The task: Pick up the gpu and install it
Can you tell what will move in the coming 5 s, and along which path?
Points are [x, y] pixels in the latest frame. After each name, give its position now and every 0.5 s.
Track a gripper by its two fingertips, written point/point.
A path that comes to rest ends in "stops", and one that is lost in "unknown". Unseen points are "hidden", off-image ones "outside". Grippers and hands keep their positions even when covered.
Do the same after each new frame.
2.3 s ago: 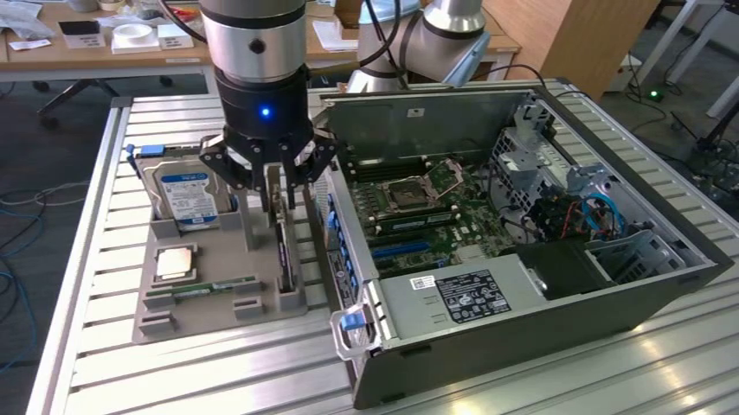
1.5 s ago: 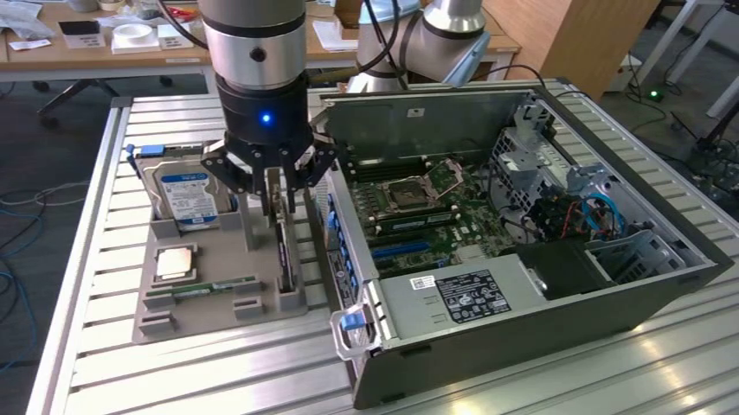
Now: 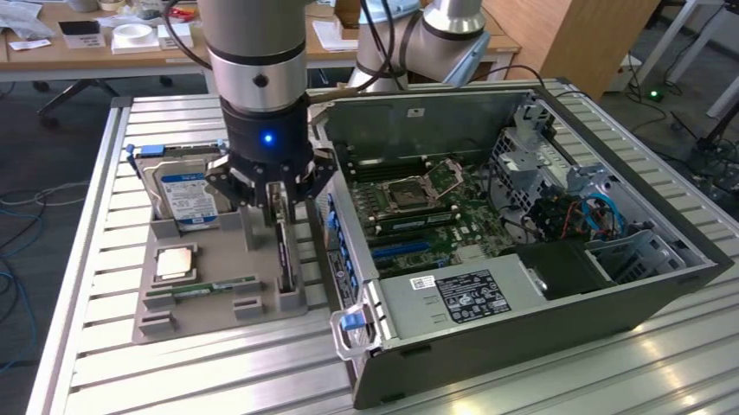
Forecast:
gripper: [291, 219]/[269, 221] [291, 223]/[269, 225] [291, 225]/[270, 227] [291, 225]/[270, 227] [294, 224]/[267, 227] [294, 227]/[267, 230] [294, 230]/[267, 233] stops

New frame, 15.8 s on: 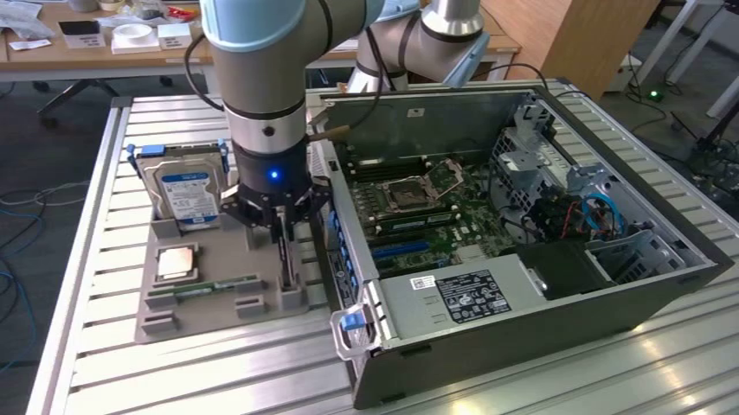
black graphics card: [284, 240] [284, 236] [283, 232] [282, 227] [282, 220] [281, 214] [281, 207] [280, 199] [279, 191] [279, 183] [278, 175]
gripper: [288, 237]/[276, 239] [288, 234]/[276, 236] [288, 230]/[275, 232] [287, 225]/[275, 227] [287, 219]/[274, 220] [286, 212]/[273, 214] [286, 205]/[272, 207] [285, 198]/[272, 199] [285, 190]/[271, 191] [284, 183]/[270, 184] [283, 175]/[269, 176]

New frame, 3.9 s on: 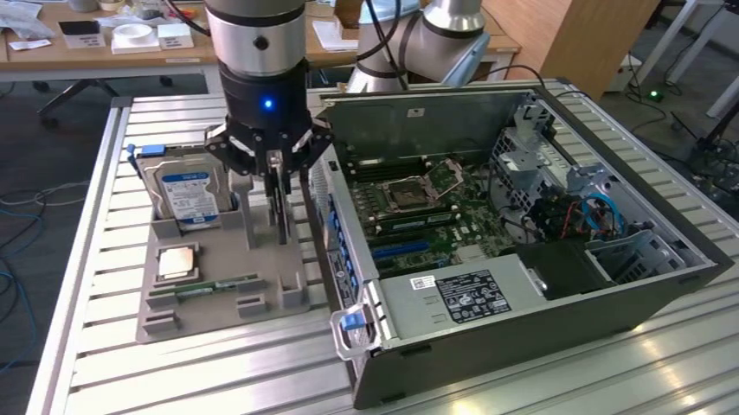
black graphics card: [279, 193] [279, 185] [278, 177] [277, 169] [276, 161] [276, 153] [275, 145] [274, 137] [274, 131] stops
gripper: [285, 192]/[271, 193] [284, 184]/[270, 186] [284, 177]/[269, 178] [283, 169]/[269, 170] [282, 161]/[268, 162] [282, 152]/[267, 153] [281, 143]/[266, 144] [281, 135]/[265, 136] [280, 129]/[264, 130] stops

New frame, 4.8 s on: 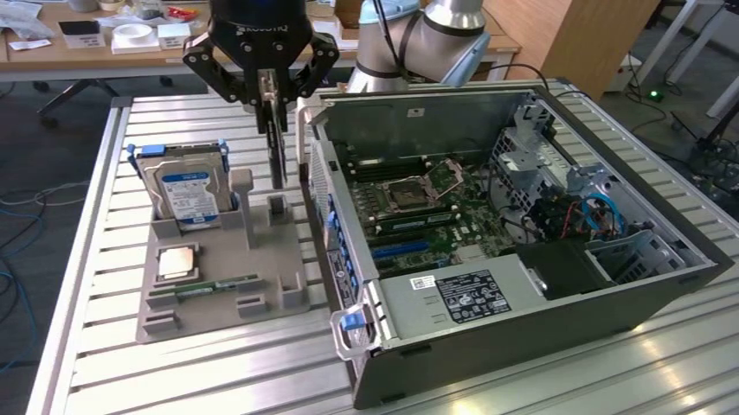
black graphics card: [274, 131] [280, 131] [286, 130] [293, 129] [300, 128] [310, 127] [319, 126] [328, 125] [337, 124] [347, 124] [358, 123]
gripper: [280, 128]/[264, 129] [281, 128]/[265, 129] [286, 128]/[270, 129] [292, 127]/[277, 128] [302, 127]/[286, 127] [312, 126]/[296, 126] [320, 125]/[305, 126] [328, 124]/[313, 125] [336, 123]/[321, 124] [345, 122]/[330, 123] [355, 121]/[341, 121]

